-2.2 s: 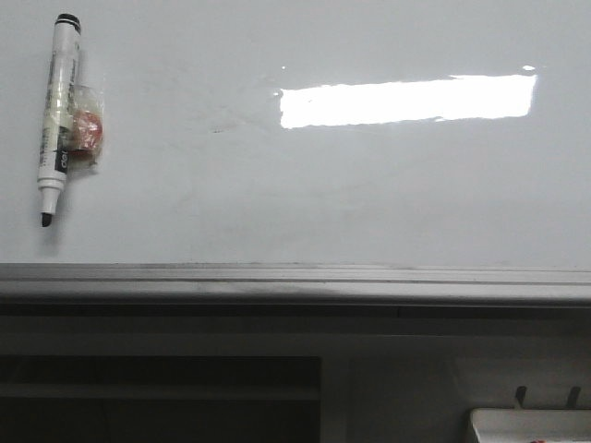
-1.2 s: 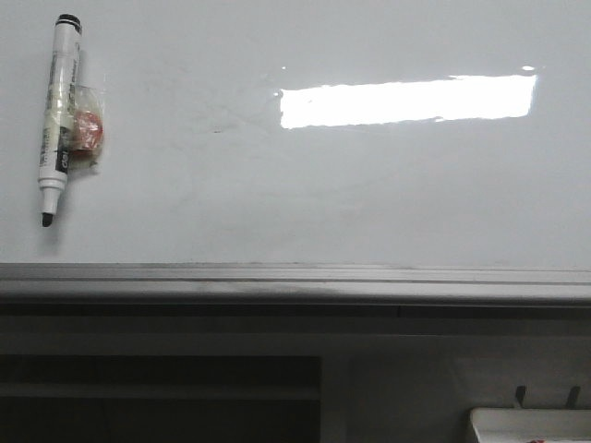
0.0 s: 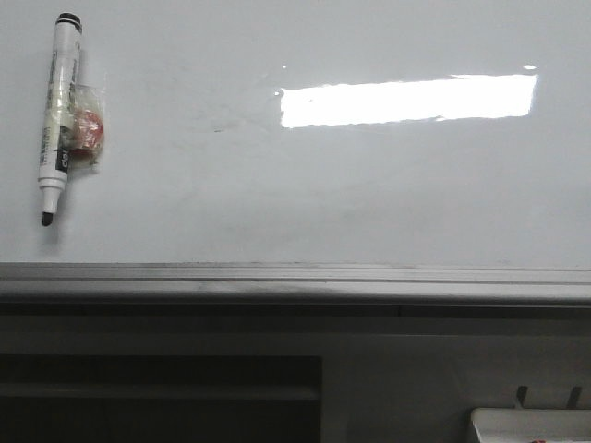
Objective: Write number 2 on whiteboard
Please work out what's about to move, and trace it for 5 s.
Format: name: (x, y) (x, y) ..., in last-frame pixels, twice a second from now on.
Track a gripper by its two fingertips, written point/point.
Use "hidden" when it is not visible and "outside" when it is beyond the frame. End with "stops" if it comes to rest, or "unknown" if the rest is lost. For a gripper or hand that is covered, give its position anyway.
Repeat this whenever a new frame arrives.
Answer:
white marker with red magnet: (61, 120) (61, 120) (61, 120) (63, 119) (67, 118) (87, 44) (170, 63) (204, 106) (218, 147) (230, 90) (242, 3)
left gripper: outside outside outside outside (81, 168)/(63, 164) (94, 113)/(74, 107) (147, 177)/(129, 142) (166, 224)/(150, 177) (174, 255)/(157, 203) outside outside

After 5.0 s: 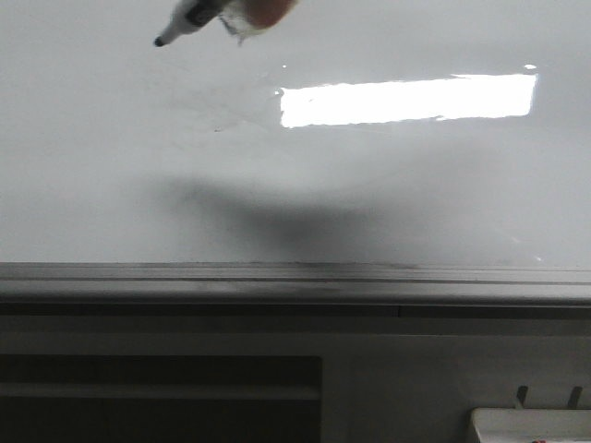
white marker with red magnet: (242, 2) (295, 13) (337, 7) (375, 15) (395, 83) (415, 151) (379, 114) (285, 63) (235, 48) (192, 36) (167, 19)
left gripper: outside outside outside outside outside outside outside (145, 107)/(108, 30) (207, 141)/(170, 71) (192, 143)/(161, 96) (183, 117)/(152, 85)
right gripper: outside outside outside outside outside (425, 124)/(441, 127) (396, 76)/(412, 81) (304, 21)/(321, 25) (270, 15)/(286, 18) outside outside

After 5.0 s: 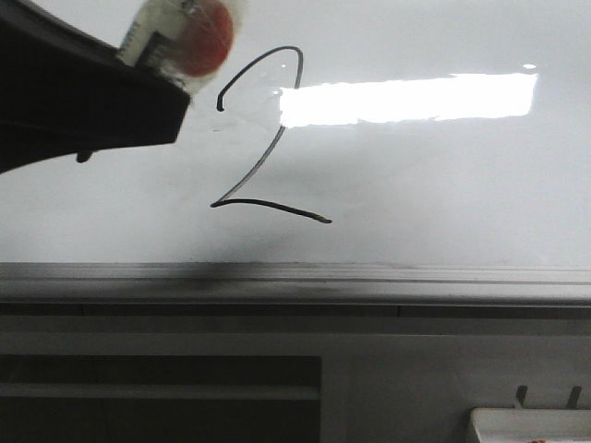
white marker with red magnet: (166, 18) (66, 85) (78, 116) (77, 117) stops
left gripper: (183, 116)/(151, 85) (93, 149)/(69, 153) (106, 171)/(83, 173) (101, 147)/(66, 161) (96, 121)/(48, 149) outside outside outside outside outside outside

